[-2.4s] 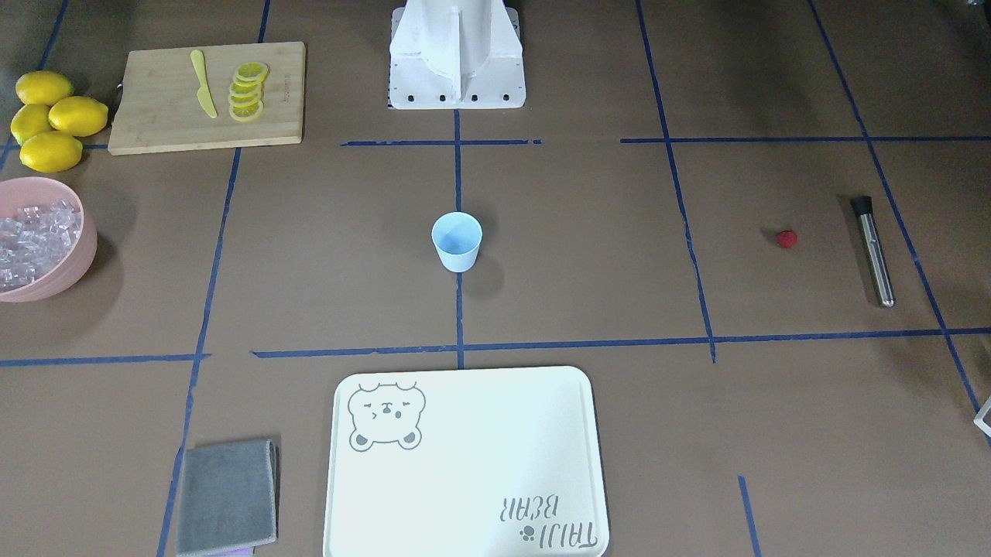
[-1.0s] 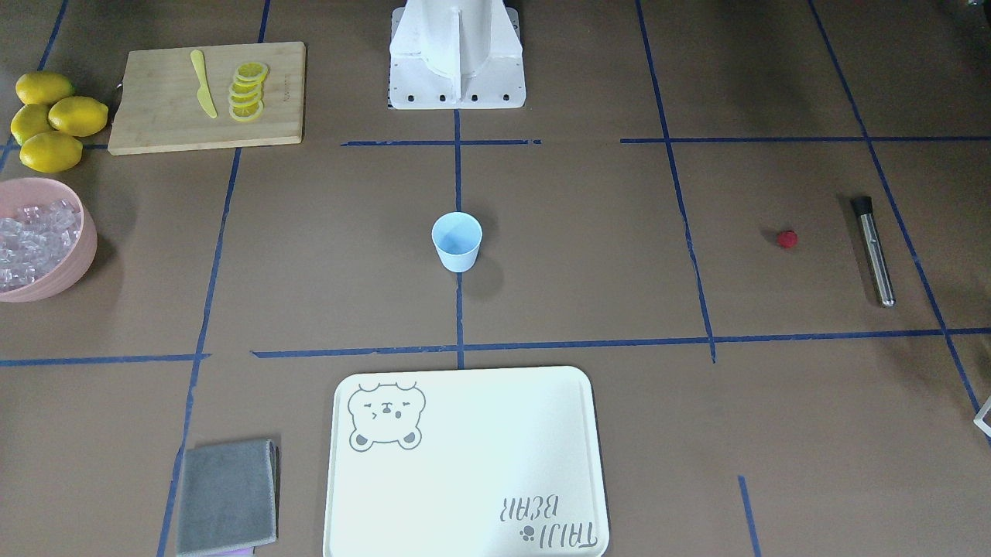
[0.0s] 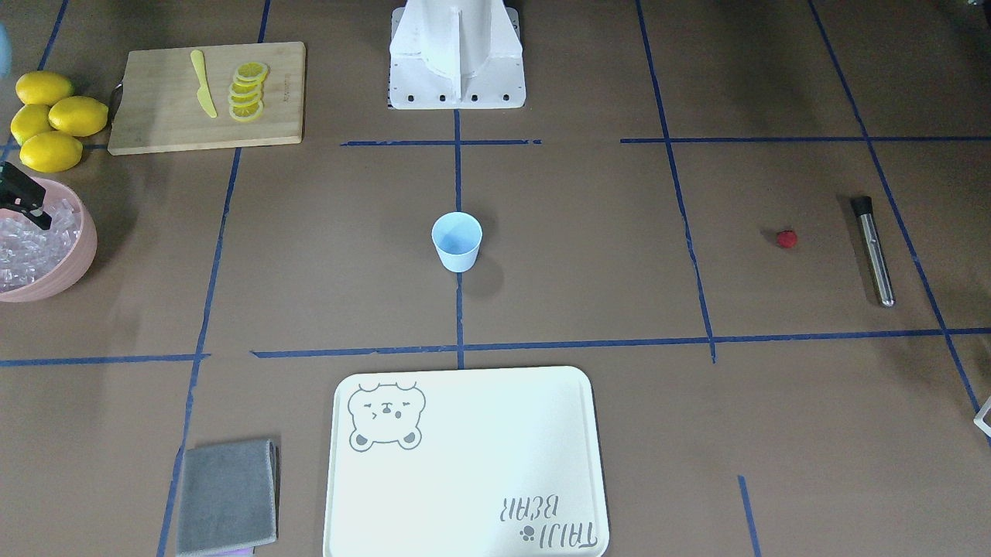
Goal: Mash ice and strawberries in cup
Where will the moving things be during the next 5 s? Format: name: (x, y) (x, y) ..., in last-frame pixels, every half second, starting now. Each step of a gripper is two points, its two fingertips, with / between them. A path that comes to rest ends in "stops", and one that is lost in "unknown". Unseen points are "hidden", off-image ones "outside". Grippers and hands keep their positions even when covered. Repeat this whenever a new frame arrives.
clear ice cube: (31, 241) (31, 241) (31, 241) (31, 241) (34, 240) (39, 238) (58, 236) (193, 231) (329, 225) hidden hidden
robot's right gripper: (50, 228)/outside (66, 232)/(13, 240) (63, 237)/(14, 244) (60, 240)/(14, 245) (63, 240)/(21, 245) (52, 243)/(36, 245) (64, 237)/(47, 240) (150, 243)/(134, 248) (337, 235)/(321, 239) (447, 214)/(431, 216) (459, 214)/(442, 216)

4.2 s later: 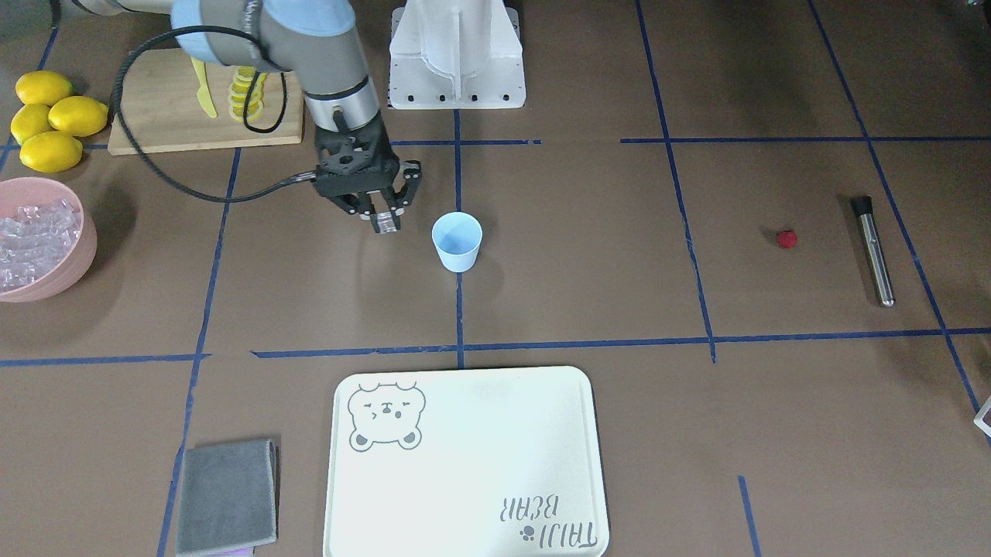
robot's right gripper: (396, 224)/(381, 227) (458, 211)/(442, 213) (467, 213)/(434, 217) (478, 209)/(420, 215) (390, 236)/(329, 241) (198, 233)/(131, 245) (68, 208)/outside (43, 212)/outside (36, 218)/outside (33, 222)/outside (20, 225)/(2, 228)

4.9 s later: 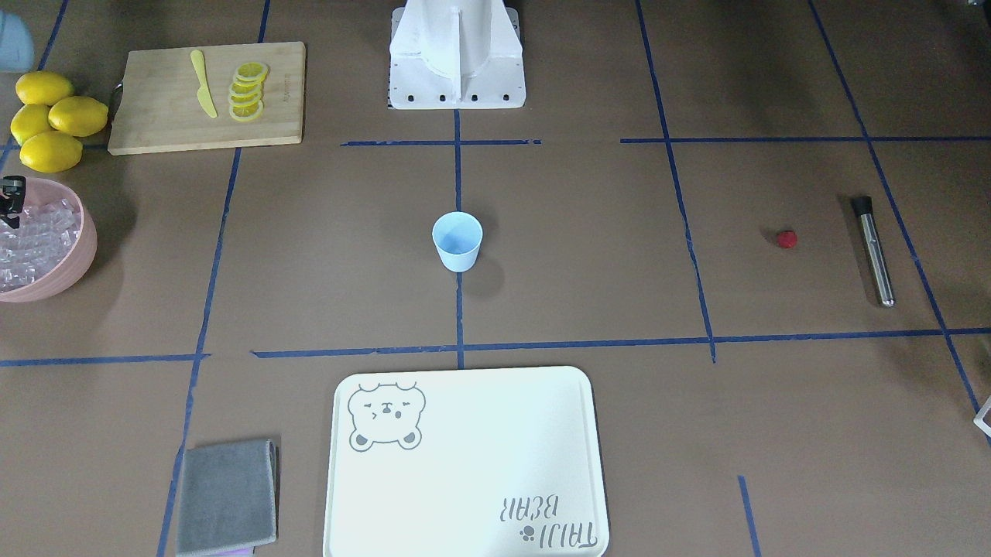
clear ice cube: (5, 226) (95, 230) (185, 234) (280, 231) (375, 224) (449, 220) hidden hidden (457, 249) stops
robot's right gripper: (23, 225)/outside (31, 215)/(14, 218) (167, 227)/(151, 229) (343, 225)/(328, 225) (446, 218)/(432, 217) (460, 214)/(445, 213) (469, 219)/(418, 217) (336, 247)/(274, 252) (127, 230)/(55, 244) (24, 215)/outside (35, 237)/outside

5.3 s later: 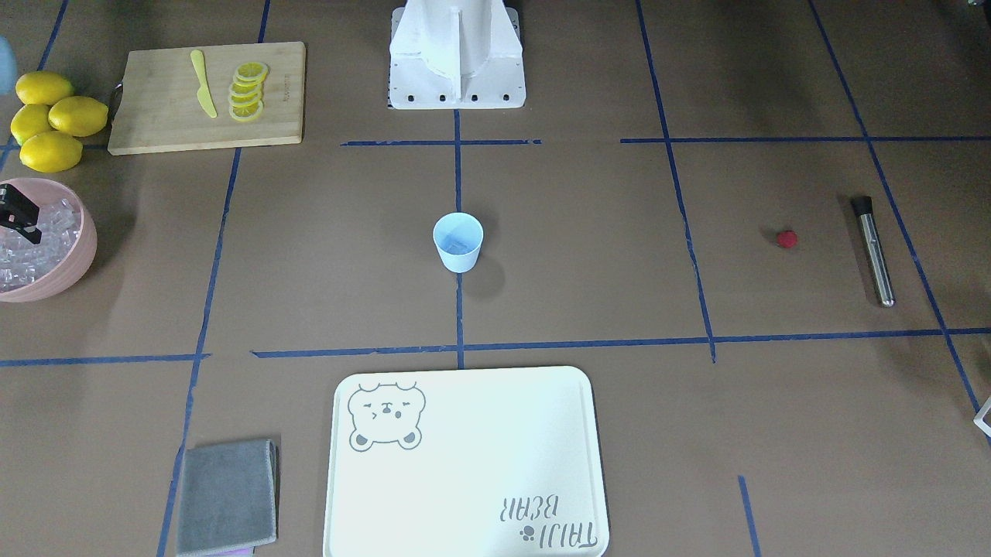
clear ice cube: (6, 251) (6, 251) (6, 251) (11, 250) (46, 247) (235, 243) (388, 233) (461, 222) (463, 233) (466, 243) (466, 243)
robot's right gripper: (41, 241)/outside (36, 245)/outside (31, 247)/outside (22, 250)/(4, 253) (60, 248)/(42, 253) (253, 251)/(237, 255) (412, 229)/(396, 230) (477, 216)/(462, 216) (482, 215)/(458, 215) (488, 221)/(430, 220) (378, 260)/(313, 264)

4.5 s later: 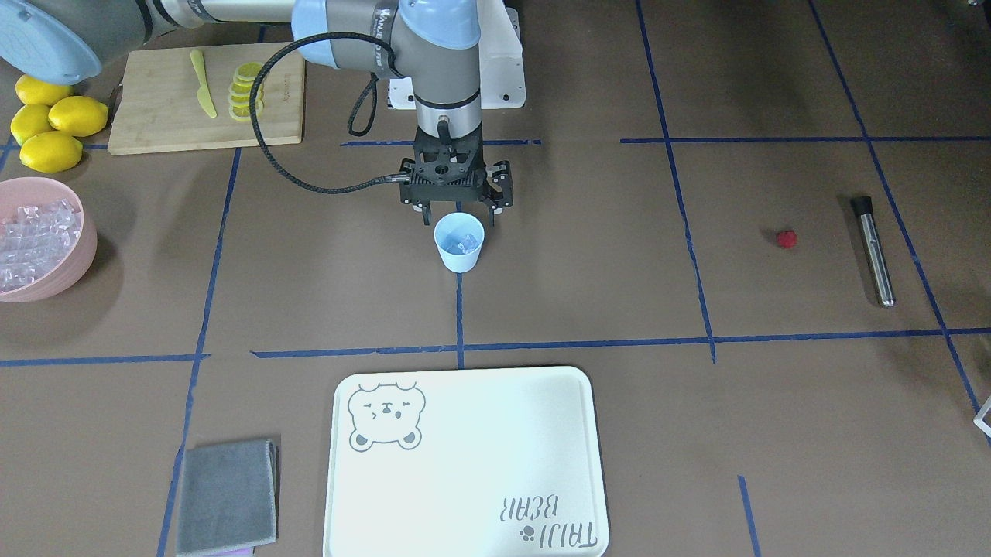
robot's left gripper: outside outside outside outside outside outside/(942, 195) (888, 213)/(836, 213) (837, 225)/(788, 226) (822, 237)/(774, 236) (812, 236)/(764, 235) (799, 237)/(763, 236)
robot's right gripper: (489, 220)/(431, 219) (382, 259)/(317, 263) (157, 290)/(81, 305) outside outside outside stops

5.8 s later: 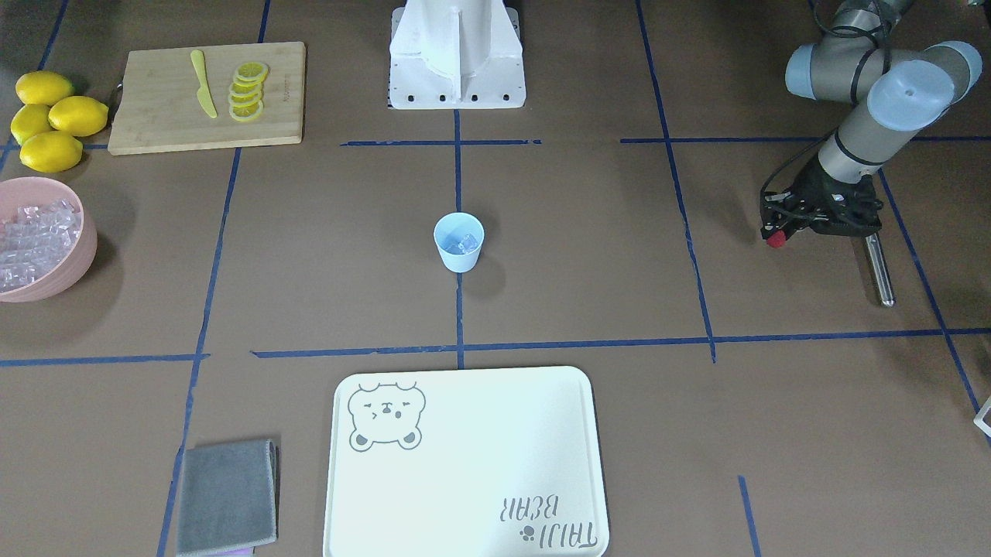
red strawberry: (776, 237) (698, 244) (606, 244) (483, 227) (468, 235) (463, 246) stops
robot's left gripper: (779, 238)/(763, 237) (728, 257)/(710, 256) (609, 239)/(589, 240) (487, 226)/(468, 228) (461, 221)/(441, 223) (482, 214)/(431, 220) (615, 219)/(556, 216) (850, 236)/(786, 223) (951, 221)/(890, 207) (946, 266)/(892, 260) (919, 281)/(869, 277)

